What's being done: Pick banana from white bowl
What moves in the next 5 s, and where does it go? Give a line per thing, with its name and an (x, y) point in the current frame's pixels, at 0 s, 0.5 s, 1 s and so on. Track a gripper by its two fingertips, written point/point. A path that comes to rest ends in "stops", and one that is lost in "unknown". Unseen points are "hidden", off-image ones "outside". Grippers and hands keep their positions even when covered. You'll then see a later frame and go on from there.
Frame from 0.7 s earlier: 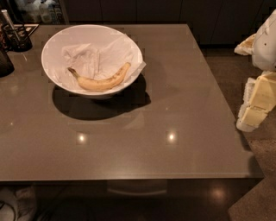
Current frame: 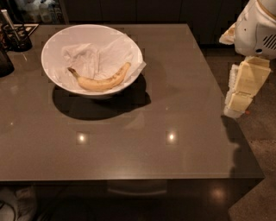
robot gripper: (231, 115)/(221, 41) (214, 107)/(204, 38) (197, 99)/(187, 35) (181, 93)/(170, 33) (165, 89)/(153, 31) (152, 86)/(140, 32) (141, 83)/(131, 34) (131, 79)/(122, 36) (121, 76)/(113, 38) (115, 77)/(109, 45) (113, 82)/(107, 52)

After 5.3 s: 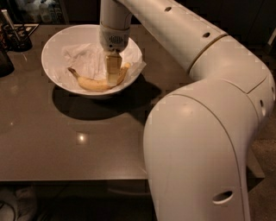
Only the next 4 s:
yellow banana: (101, 81) (101, 81) (101, 81) (101, 80) (103, 80) (104, 78) (103, 71) (102, 69) (101, 73)
robot gripper: (112, 85)/(107, 56) (112, 88)/(108, 61) (112, 88)/(109, 67) (113, 88)/(110, 72) (114, 88)/(112, 76) (114, 87)/(112, 76) (114, 81)/(112, 69) (114, 80)/(112, 66) (117, 87)/(114, 70)

